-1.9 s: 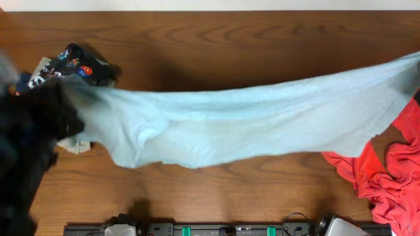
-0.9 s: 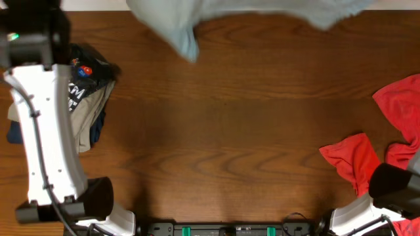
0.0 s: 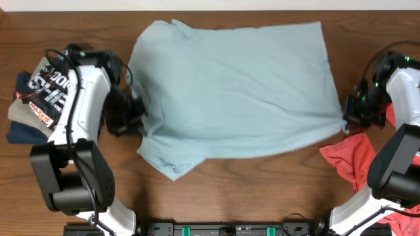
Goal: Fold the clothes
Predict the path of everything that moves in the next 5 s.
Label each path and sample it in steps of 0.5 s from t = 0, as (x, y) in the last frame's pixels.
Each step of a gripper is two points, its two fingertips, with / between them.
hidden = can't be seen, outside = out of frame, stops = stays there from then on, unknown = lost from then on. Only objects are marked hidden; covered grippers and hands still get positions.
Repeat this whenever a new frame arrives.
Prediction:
light blue t-shirt: (230, 92) (232, 96) (230, 86) (230, 80) (230, 79) (232, 80) (242, 86) (248, 90) stops
robot's left gripper: (145, 138)/(146, 138) (137, 156)/(137, 156) (131, 117)/(132, 117) (130, 95)/(130, 95) (129, 105)/(142, 95) (131, 120)/(147, 111) (134, 135)/(149, 126) (152, 134)/(169, 129) (170, 132)/(192, 133) (187, 136)/(190, 137) (183, 138)/(192, 140)
robot's right gripper: (348, 130)/(348, 130) (353, 144)/(353, 144) (339, 113)/(339, 113) (339, 99)/(339, 99) (332, 81)/(344, 88) (331, 111)/(344, 117) (342, 132)/(342, 132) (348, 138)/(353, 141) (346, 122)/(354, 127) stops

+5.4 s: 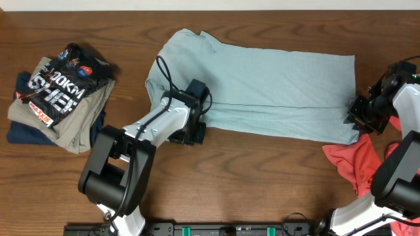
light blue t-shirt: (248, 90) (249, 90) (250, 89) (247, 92) (238, 99) (235, 102) stops
robot's left gripper: (189, 142)/(189, 143) (184, 59)/(207, 60) (153, 107)/(175, 104) (153, 124)/(157, 123) (130, 148)/(132, 148) (120, 141)/(135, 137) (133, 124)/(151, 117) stops
robot's right gripper: (345, 122)/(352, 127) (345, 122)/(352, 127) (345, 122)/(352, 127) (345, 122)/(352, 127) (350, 125)/(357, 130) (347, 125)/(359, 132) (342, 114)/(353, 121) (332, 117)/(341, 122) (334, 117)/(337, 119) (335, 103)/(335, 103) (330, 95)/(334, 99)

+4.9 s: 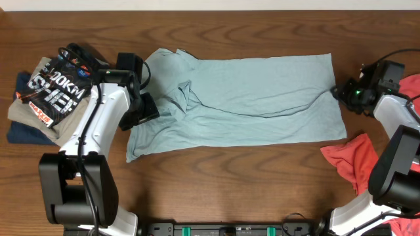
robot's left gripper: (133, 125)/(152, 117) (134, 122)/(152, 114) (152, 116)/(170, 111) (230, 114)/(245, 126) (254, 124)/(263, 136) (268, 133)/(276, 141) (269, 124)/(278, 132) (265, 122)/(274, 128) (256, 121)/(263, 127) (262, 124)/(267, 129) (273, 136)/(278, 142)
robot's right gripper: (332, 90)/(336, 95) (333, 122)/(338, 125) (340, 129)/(345, 132) stops

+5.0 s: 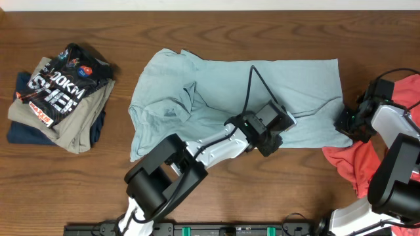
robot's left gripper: (273, 136)/(278, 142) (273, 131)/(278, 137) (264, 119)/(269, 124) (250, 140)/(255, 144) (251, 131)/(262, 139) (263, 126)/(275, 136) (261, 120)/(269, 129) (263, 122)/(266, 126) (264, 124)/(264, 125) (259, 113)/(260, 114) (267, 120)/(274, 131)

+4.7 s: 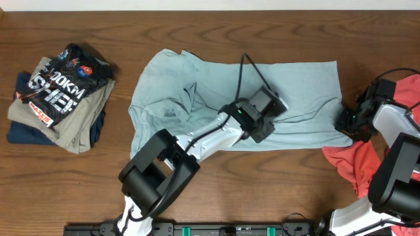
robot's left gripper: (262, 120)/(268, 127) (267, 121)/(273, 131) (270, 124)/(271, 125) (265, 95)/(272, 104) (229, 107)/(239, 115) (168, 100)/(184, 103) (168, 111)/(183, 110) (168, 124)/(191, 121) (179, 113)/(188, 112) (166, 128)/(167, 128) (154, 127)/(172, 122)

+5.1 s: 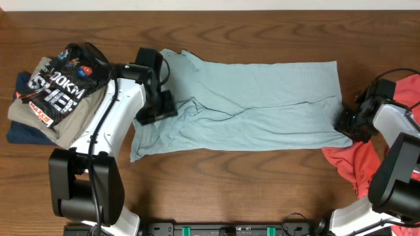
robot's left gripper: (157, 119)/(174, 114) (183, 102)/(200, 101) (185, 106)/(198, 106) (187, 112)/(199, 113) (189, 114)/(194, 114) (190, 107)/(196, 107) (193, 110)/(194, 110) (215, 124)/(221, 125) (165, 117)/(180, 116) (134, 137)/(153, 131) (141, 141)/(159, 134)
robot's right gripper: (336, 129)/(344, 134) (336, 129)/(344, 134) (336, 129)/(344, 134) (336, 129)/(344, 134) (336, 129)/(344, 134) (336, 129)/(344, 134) (336, 129)/(344, 134) (336, 129)/(344, 134) (337, 132)/(347, 137) (338, 130)/(355, 139) (338, 130)/(357, 140)

